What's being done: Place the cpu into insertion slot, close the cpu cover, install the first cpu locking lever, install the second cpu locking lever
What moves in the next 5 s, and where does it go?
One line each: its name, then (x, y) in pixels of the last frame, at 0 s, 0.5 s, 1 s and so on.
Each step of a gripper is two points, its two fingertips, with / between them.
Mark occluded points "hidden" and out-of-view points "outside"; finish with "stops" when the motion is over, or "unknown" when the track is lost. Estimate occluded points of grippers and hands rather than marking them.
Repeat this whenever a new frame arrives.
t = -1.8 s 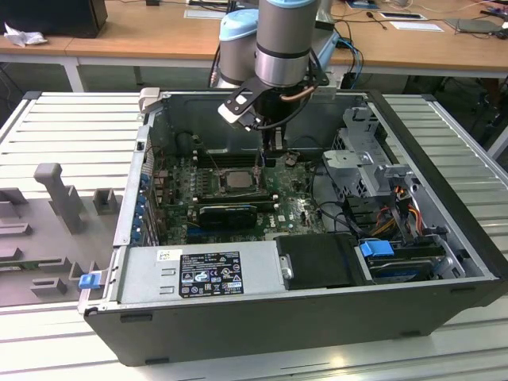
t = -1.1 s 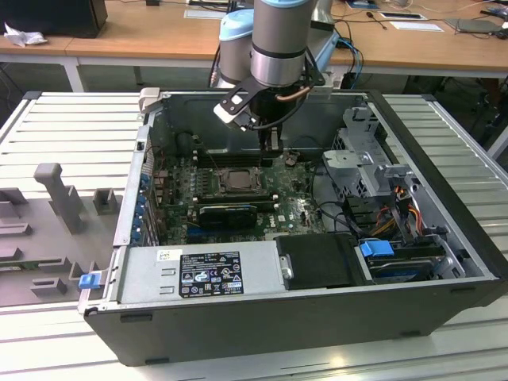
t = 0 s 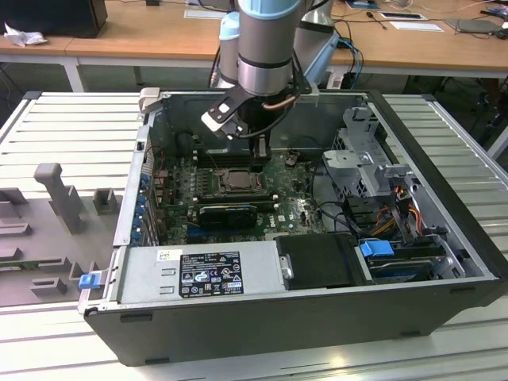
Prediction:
metal CPU locking lever: (249, 173) (244, 178) (242, 180) (241, 181) (240, 182) (240, 182) (240, 183) stops
gripper: (255, 172)/(255, 172) (247, 173)/(247, 173) (244, 174)/(244, 173) (243, 174)/(243, 173) (242, 173)/(242, 173) (242, 173)/(242, 173) (241, 173)/(241, 173) (240, 173)/(240, 173) (238, 173)/(238, 173) (238, 169)/(238, 168) (238, 165)/(238, 165)

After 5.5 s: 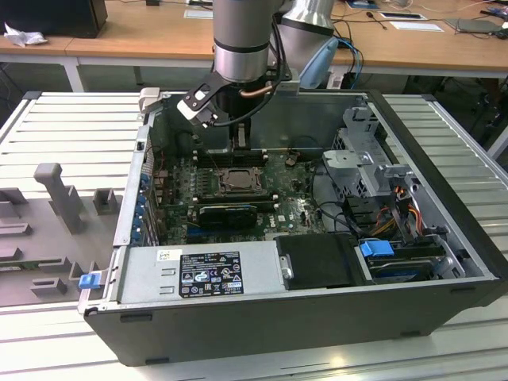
gripper: (238, 163)/(238, 163) (239, 159)/(239, 159) (239, 157)/(239, 157) (239, 155)/(239, 155) (239, 152)/(239, 152) (239, 149)/(239, 148) (239, 147)/(239, 147) (239, 145)/(239, 144) stops

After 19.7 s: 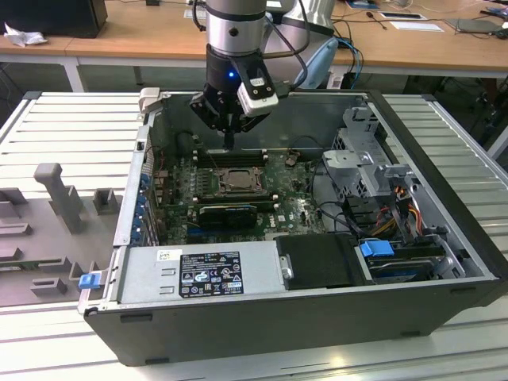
metal CPU locking lever: (211, 158) (211, 158) (211, 158) (211, 158) (211, 158) (212, 158) (213, 157) (215, 156) (217, 156) (227, 157) (236, 161)
gripper: (229, 149)/(229, 149) (225, 151)/(224, 151) (222, 152)/(222, 152) (221, 154)/(221, 154) (208, 156)/(207, 156) (200, 157)/(200, 157) (199, 154)/(198, 154) (198, 151)/(198, 151) (210, 151)/(210, 151) (226, 151)/(226, 151) (232, 150)/(231, 150)

